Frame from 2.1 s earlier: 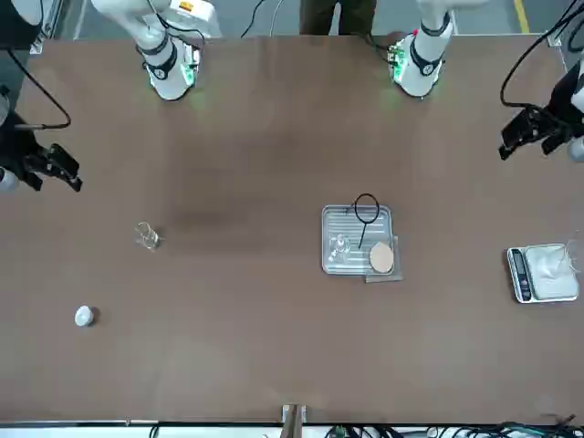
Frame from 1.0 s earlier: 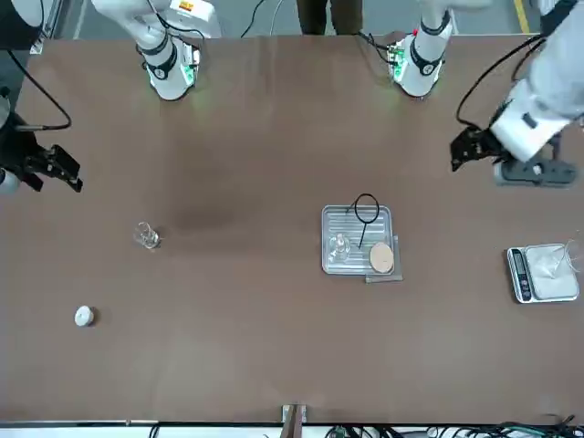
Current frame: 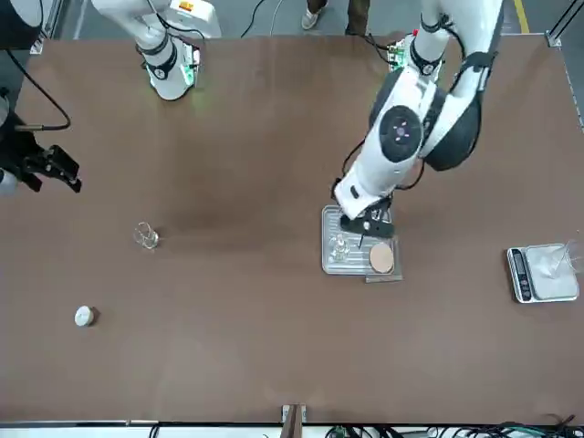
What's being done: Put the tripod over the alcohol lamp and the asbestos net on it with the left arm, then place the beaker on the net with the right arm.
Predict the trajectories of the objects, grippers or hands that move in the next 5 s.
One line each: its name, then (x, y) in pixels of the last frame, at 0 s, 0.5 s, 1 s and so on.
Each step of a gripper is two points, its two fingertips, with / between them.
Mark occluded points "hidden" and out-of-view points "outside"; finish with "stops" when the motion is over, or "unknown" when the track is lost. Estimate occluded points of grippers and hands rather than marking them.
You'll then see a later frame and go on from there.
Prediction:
left gripper: (80, 185)/(77, 192) (82, 185)/(79, 191) (83, 183)/(80, 190) (84, 183)/(80, 189) (83, 183)/(79, 190) (83, 183)/(79, 190) (82, 183)/(78, 190) (86, 182)/(83, 190) (89, 182)/(81, 196) (90, 184)/(66, 221) (95, 189)/(78, 226)
right gripper: (336, 193)/(344, 202) (328, 229)/(344, 237) (327, 245)/(348, 250) (328, 243)/(349, 249) (331, 243)/(348, 248) (332, 243)/(348, 247) (332, 243)/(348, 247) (332, 243)/(348, 247) (332, 242)/(347, 247) (323, 232)/(338, 238) (302, 221)/(318, 226)

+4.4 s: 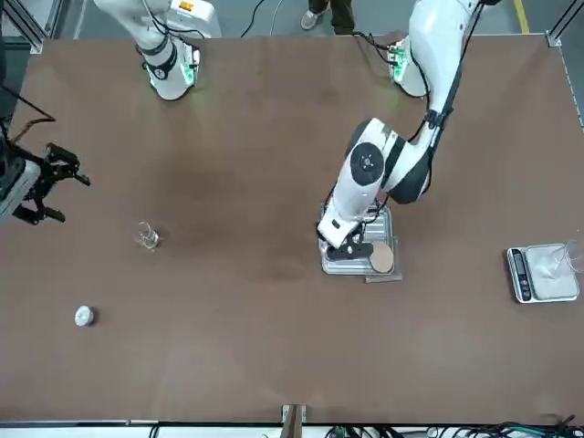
left gripper: (89, 183)/(64, 220) (94, 188)/(76, 225) (99, 192)/(87, 230) (105, 196)/(98, 234) (111, 201)/(104, 238) (117, 207)/(110, 243) (122, 214)/(115, 248) (126, 219)/(119, 253) (130, 222)/(122, 256) (133, 225)/(125, 259) (136, 224)/(128, 258)
right gripper: (327, 235)/(342, 240) (306, 223)/(322, 228) (286, 212)/(301, 217) (269, 203)/(285, 207) (267, 203)/(286, 209) (292, 203)/(309, 209) (335, 203)/(348, 209) (360, 202)/(370, 208) (360, 202)/(368, 207) stops

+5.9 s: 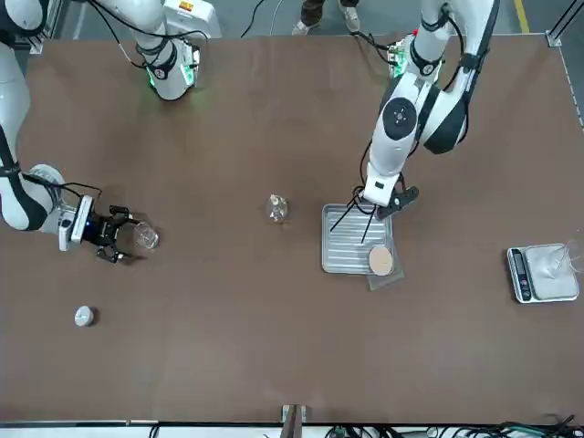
black wire tripod: (360, 211) (329, 204) (300, 196) (284, 190) (279, 194) (279, 199) stops
left gripper: (141, 223)/(132, 255) (144, 219)/(136, 252) (147, 215)/(140, 248) (149, 214)/(143, 247) (151, 216)/(146, 246) (148, 219)/(148, 244) (146, 220)/(148, 243) stops
right gripper: (361, 197)/(365, 200) (330, 193)/(334, 195) (301, 186)/(305, 189) (284, 179)/(288, 182) (279, 183)/(283, 186) (279, 188)/(283, 191) (279, 191)/(283, 193) (278, 191)/(284, 194) (275, 189)/(283, 194) (293, 187)/(302, 193) (350, 239)/(355, 248)

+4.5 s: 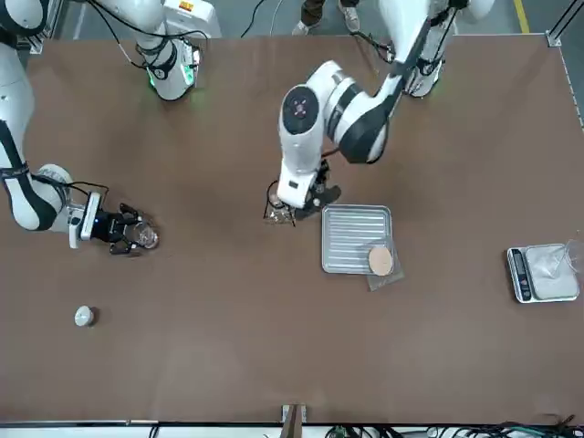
small glass beaker: (145, 235) (146, 236) (146, 236) (148, 238) (151, 240) (152, 241) (152, 242) (153, 244) (155, 247) stops
left gripper: (144, 223)/(145, 246) (145, 224)/(147, 247) (144, 224)/(146, 248) (146, 225)/(148, 250) (149, 226)/(150, 251) (150, 228)/(151, 253) (150, 230)/(151, 254) (150, 231)/(151, 256) (152, 233)/(152, 259) stops
right gripper: (293, 187)/(302, 193) (350, 239)/(355, 248) (405, 258)/(406, 266) (403, 263)/(404, 270) (402, 267)/(403, 274) (400, 271)/(400, 278) (394, 272)/(395, 278) (393, 273)/(394, 278) stops

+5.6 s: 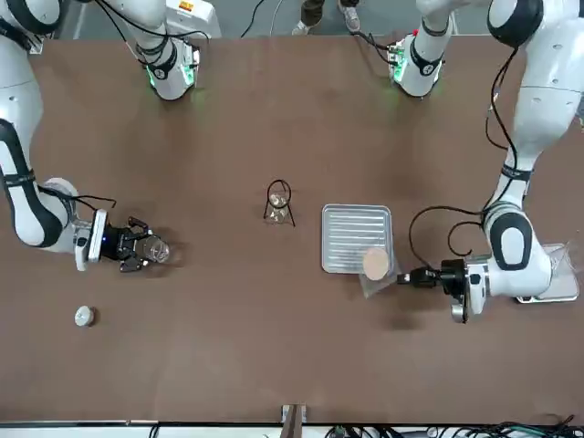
square asbestos net: (377, 266) (342, 245) (308, 225) (280, 207) (279, 200) stops
small glass beaker: (156, 250) (157, 250) (158, 249) (159, 249) (159, 249) (160, 249) (161, 248) (161, 249) (163, 248) (178, 248) (203, 235)
left gripper: (157, 236)/(156, 262) (158, 236)/(157, 262) (159, 236)/(158, 262) (160, 235)/(159, 262) (160, 235)/(159, 262) (161, 235)/(160, 261) (162, 235)/(161, 261) (162, 235)/(161, 262) (164, 235)/(163, 261) (178, 235)/(177, 261) (203, 221)/(203, 248)
right gripper: (397, 277)/(397, 281) (361, 258)/(361, 262) (325, 239)/(325, 243) (296, 222)/(296, 226) (296, 215)/(296, 218) (295, 211)/(295, 214) (295, 209)/(295, 213) (296, 209)/(296, 216) (297, 213)/(302, 226) (338, 227)/(339, 234) (393, 205)/(394, 213)

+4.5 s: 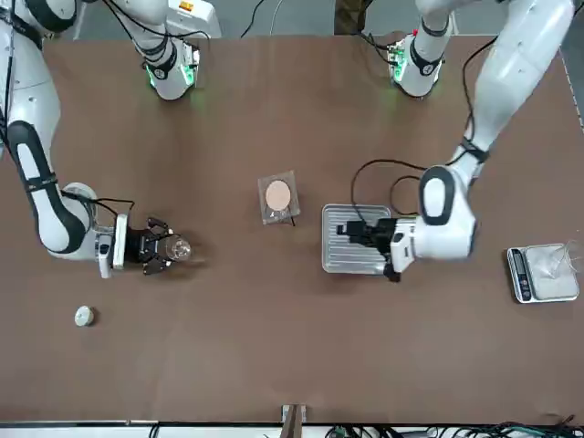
small glass beaker: (178, 248) (203, 235) (228, 223) (254, 210) (267, 194) (275, 183) (275, 185) stops
left gripper: (178, 235)/(177, 261) (203, 221)/(203, 248) (228, 207)/(229, 235) (253, 193)/(255, 222) (266, 179)/(267, 207) (275, 170)/(276, 197) (275, 172)/(276, 199) (275, 175)/(276, 202) (275, 175)/(276, 202) (276, 172)/(274, 207) (274, 172)/(270, 210)
right gripper: (338, 227)/(339, 234) (393, 205)/(394, 213) (448, 183)/(449, 192) (503, 162)/(505, 171) (497, 155)/(499, 165) (494, 151)/(496, 161) (491, 149)/(494, 159) (494, 148)/(497, 158) (496, 149)/(499, 159) (501, 158)/(504, 168) (505, 166)/(508, 176)

